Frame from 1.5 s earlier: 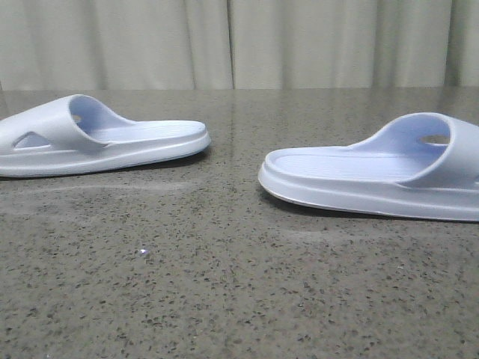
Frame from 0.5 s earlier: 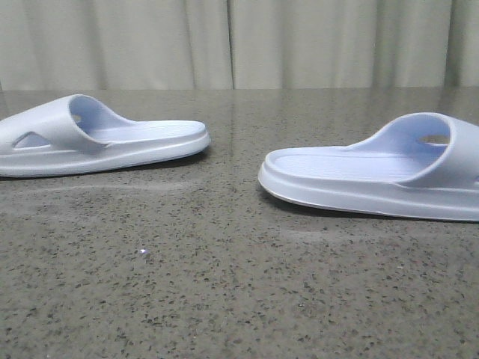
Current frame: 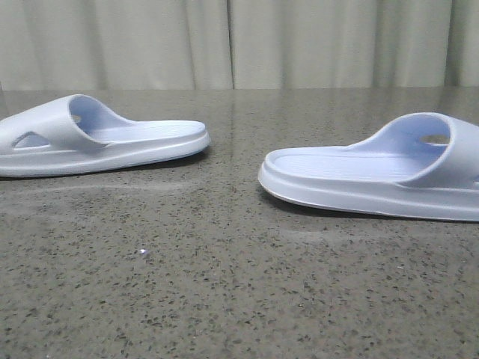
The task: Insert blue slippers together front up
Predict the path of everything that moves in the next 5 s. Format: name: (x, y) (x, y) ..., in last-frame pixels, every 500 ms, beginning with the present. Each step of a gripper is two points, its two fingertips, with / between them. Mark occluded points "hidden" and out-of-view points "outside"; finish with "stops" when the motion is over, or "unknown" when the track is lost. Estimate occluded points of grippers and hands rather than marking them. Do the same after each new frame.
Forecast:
light blue slipper: (394, 174) (394, 174) (394, 174) (394, 174) (394, 174) (394, 174) (394, 174) (394, 174) (385, 172) (382, 171) (380, 170)

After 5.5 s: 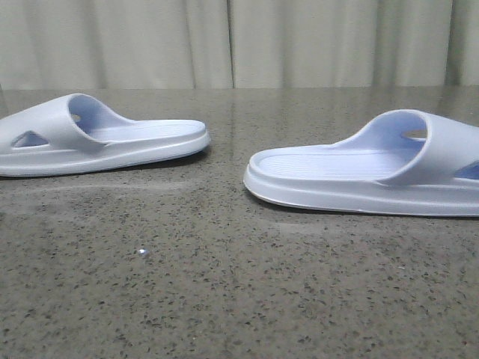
light blue slipper: (94, 141) (96, 138) (94, 95) (97, 72) (129, 45) (156, 21) (141, 36) (134, 39) (141, 39) (123, 61) (118, 112)
light blue slipper: (380, 170) (381, 168) (385, 102) (356, 7) (329, 0) (293, 0) (241, 24) (219, 29) (241, 33) (229, 67) (206, 106)
left gripper: outside outside outside outside (23, 23)/(6, 39) (43, 0)/(24, 2) (40, 0)/(22, 2) (37, 0)/(19, 1) (34, 0)/(16, 3) (39, 4)/(18, 20) (31, 81)/(10, 94)
right gripper: outside outside outside outside outside (416, 0)/(440, 2) (338, 27)/(360, 35) (307, 29)/(328, 43) (347, 21)/(361, 43) outside outside

